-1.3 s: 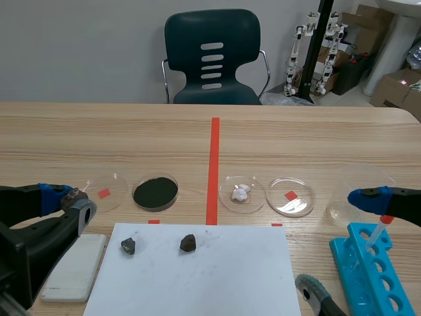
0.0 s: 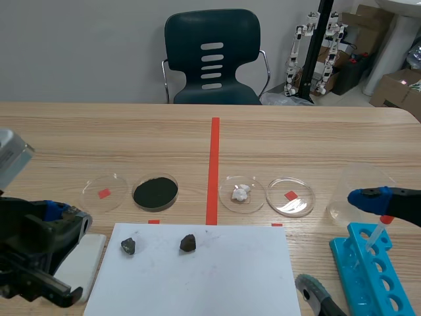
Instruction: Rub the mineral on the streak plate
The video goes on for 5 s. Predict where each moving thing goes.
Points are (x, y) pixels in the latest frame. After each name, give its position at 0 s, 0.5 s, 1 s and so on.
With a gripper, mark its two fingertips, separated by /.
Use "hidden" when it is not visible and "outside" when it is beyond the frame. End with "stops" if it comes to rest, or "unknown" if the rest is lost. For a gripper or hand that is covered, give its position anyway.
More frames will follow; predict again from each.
left gripper: (70, 210)/(86, 219) (57, 236)/(69, 241) (57, 234)/(69, 239) (68, 235)/(80, 241) (69, 235)/(81, 241) (81, 234)/(93, 241) (84, 234)/(95, 241) (74, 235)/(86, 241) stops

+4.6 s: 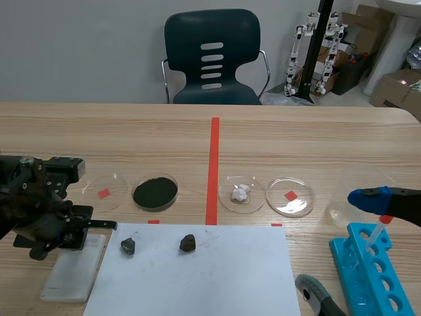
brown mineral rock: hidden hidden hidden hidden hidden hidden (120, 230) (121, 235) (122, 240) stops
left gripper: (70, 234)/(81, 241) (74, 234)/(85, 241) (78, 234)/(89, 241) (77, 233)/(88, 240) (57, 226)/(69, 234) (71, 223)/(85, 232) (108, 222)/(124, 235) (117, 226)/(134, 240) (118, 230)/(135, 245) stops

